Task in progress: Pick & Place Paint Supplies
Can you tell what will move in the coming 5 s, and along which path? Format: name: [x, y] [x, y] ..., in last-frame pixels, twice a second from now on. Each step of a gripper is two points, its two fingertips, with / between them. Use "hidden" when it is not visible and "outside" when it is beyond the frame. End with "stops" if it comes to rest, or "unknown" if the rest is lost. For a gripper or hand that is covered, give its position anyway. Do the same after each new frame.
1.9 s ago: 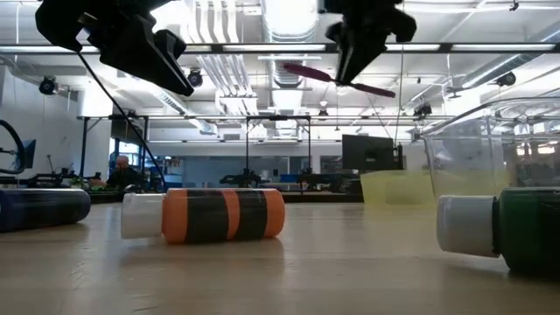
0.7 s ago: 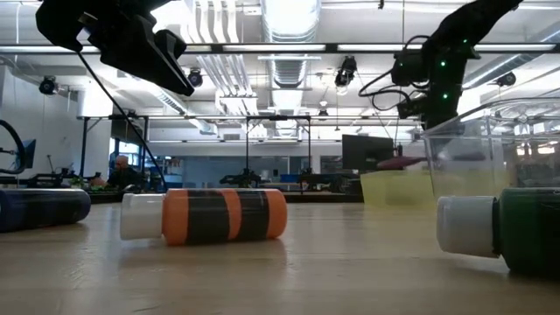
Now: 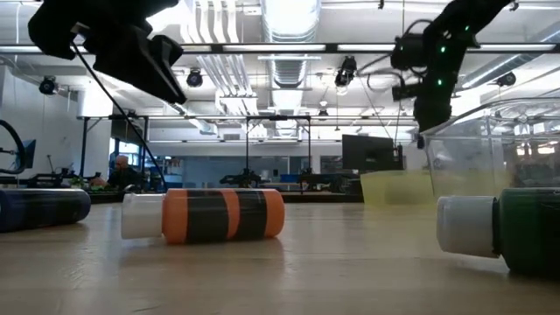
orange paint bottle with black tape: [205, 215] [205, 215] [205, 215] [205, 215] [205, 215] [205, 215] [205, 215] [205, 215] [217, 192] [249, 135] [267, 94]
robot's left gripper: [183, 102]/[174, 101] [172, 105]/[162, 102] [192, 79]/[177, 73] [186, 148]/[168, 145] [163, 188]/[143, 186] [157, 165]/[133, 155] [163, 187]/[127, 175] [161, 244]/[106, 243] [165, 240]/[142, 239] [202, 170]/[185, 169] [252, 79]/[243, 91]
robot's right gripper: [418, 148]/[419, 144] [395, 71]/[393, 78] [398, 54]/[392, 64] [393, 49]/[387, 59] stops

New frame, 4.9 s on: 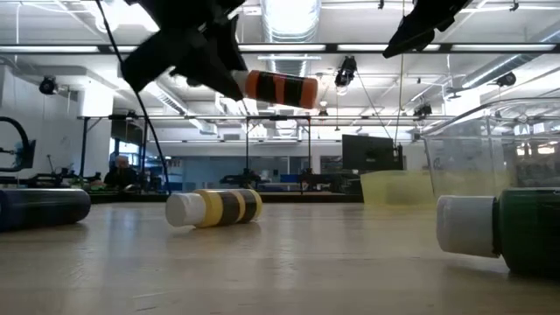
orange paint bottle with black tape: [274, 88] [241, 117] [212, 142] [200, 154] [188, 166] [181, 174] stops
robot's left gripper: [249, 85]/[241, 95] [241, 87]/[229, 96] [210, 129]/[196, 133] [185, 146]/[171, 149] [174, 149]/[158, 152] [198, 127]/[170, 138] [200, 77]/[177, 97] outside [198, 49]/[180, 36] [183, 89]/[169, 82] [175, 93]/[158, 83]
robot's right gripper: [391, 45]/[385, 56] [391, 44]/[385, 55] [391, 44]/[384, 55] [391, 44]/[384, 55] [391, 45]/[384, 55] [391, 45]/[384, 55] [391, 45]/[384, 55] [387, 41]/[381, 52] stops

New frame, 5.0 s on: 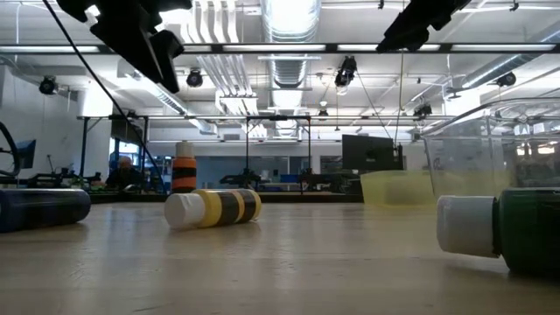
robot's left gripper: [175, 93]/[158, 83] [164, 100]/[148, 97] [142, 82]/[131, 81] [130, 75]/[119, 73] [130, 76]/[119, 73] [131, 76]/[119, 73] [130, 76]/[119, 73] [127, 82]/[115, 81] stops
robot's right gripper: [385, 37]/[378, 51] [350, 23]/[342, 41] [241, 67]/[238, 80] [194, 105]/[195, 109] [180, 111]/[185, 115] [176, 134]/[183, 138] [173, 137]/[179, 142] [177, 136]/[182, 141] [178, 129]/[183, 134] [180, 135]/[185, 139] [177, 135]/[182, 139]

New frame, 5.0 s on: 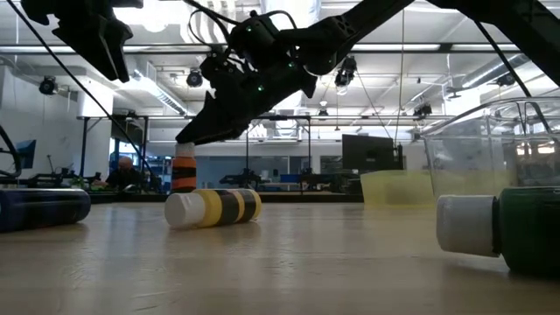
orange paint bottle with black tape: [184, 174] [189, 170] [194, 166] [226, 151] [368, 93] [509, 35] hidden hidden hidden hidden hidden
robot's left gripper: [127, 82]/[115, 81] [127, 83]/[114, 81] [127, 83]/[114, 81] [138, 78]/[126, 76] [187, 40]/[180, 37] [196, 28]/[190, 24] [196, 28]/[191, 23] stops
robot's right gripper: [177, 135]/[182, 139] [173, 140]/[179, 144] [176, 151]/[179, 152] [193, 118]/[195, 121] [324, 38]/[322, 47] [492, 6]/[482, 22] outside outside outside outside outside

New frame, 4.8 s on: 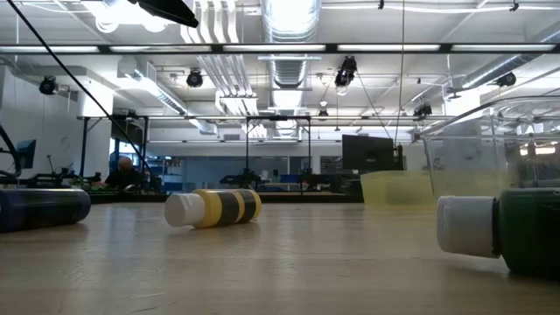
green paint bottle with white cap: [516, 230] [516, 230] [516, 230] [516, 230] [516, 230] [516, 230] [516, 230] [516, 230] [516, 230] [529, 227] [534, 225]
robot's left gripper: [198, 26]/[193, 20] [198, 26]/[193, 20] [198, 26]/[193, 20] [198, 26]/[193, 20] [198, 25]/[193, 20] [198, 26]/[193, 21] [196, 33]/[191, 29] stops
robot's right gripper: outside outside outside outside outside outside/[487, 15] outside/[469, 58] [510, 129]/[463, 161] [454, 193]/[436, 201] [499, 259]/[470, 254] [453, 187]/[439, 198]

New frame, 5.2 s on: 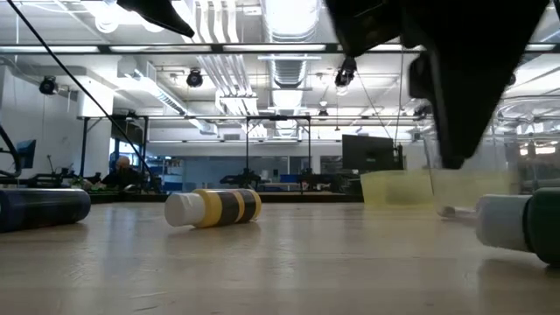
green paint bottle with white cap: [533, 225] [536, 225] [533, 225] [533, 225] [533, 225] [533, 225] [532, 225] [515, 148] [490, 31] hidden hidden
robot's left gripper: [194, 36]/[188, 32] [194, 36]/[188, 31] [192, 38]/[186, 34] [192, 39]/[185, 35] [190, 40]/[183, 37] [189, 42]/[181, 37] [188, 42]/[180, 37] [187, 44]/[176, 37] outside outside outside
robot's right gripper: [465, 156]/[456, 168] [497, 162]/[490, 182] [519, 170]/[510, 184] [492, 42]/[491, 94] outside outside outside outside [554, 33]/[515, 69] outside/[366, 13] outside/[358, 11]

